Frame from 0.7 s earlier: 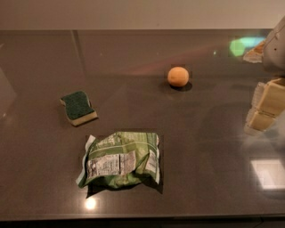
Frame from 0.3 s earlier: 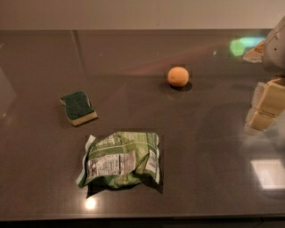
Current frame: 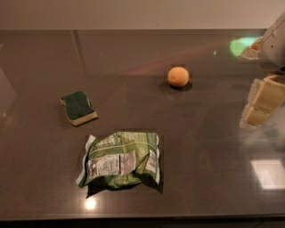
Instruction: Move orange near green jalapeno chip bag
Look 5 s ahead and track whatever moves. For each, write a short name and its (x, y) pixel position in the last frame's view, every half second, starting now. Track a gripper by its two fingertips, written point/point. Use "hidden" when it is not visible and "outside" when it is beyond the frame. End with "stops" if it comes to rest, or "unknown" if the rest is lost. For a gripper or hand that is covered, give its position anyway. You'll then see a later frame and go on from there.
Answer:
orange: (179, 77) (179, 77) (179, 77) (179, 77) (179, 77) (179, 77) (178, 77) (175, 78) (171, 85) (165, 97) (159, 113)
robot gripper: (245, 126)/(242, 56) (226, 110)/(228, 48) (205, 98)/(212, 45) (186, 91)/(196, 47) (175, 92)/(187, 54) (169, 93)/(180, 61) (171, 88)/(175, 73) (170, 88)/(173, 73) (167, 96)/(168, 79) (163, 110)/(162, 90) (160, 126)/(156, 104)

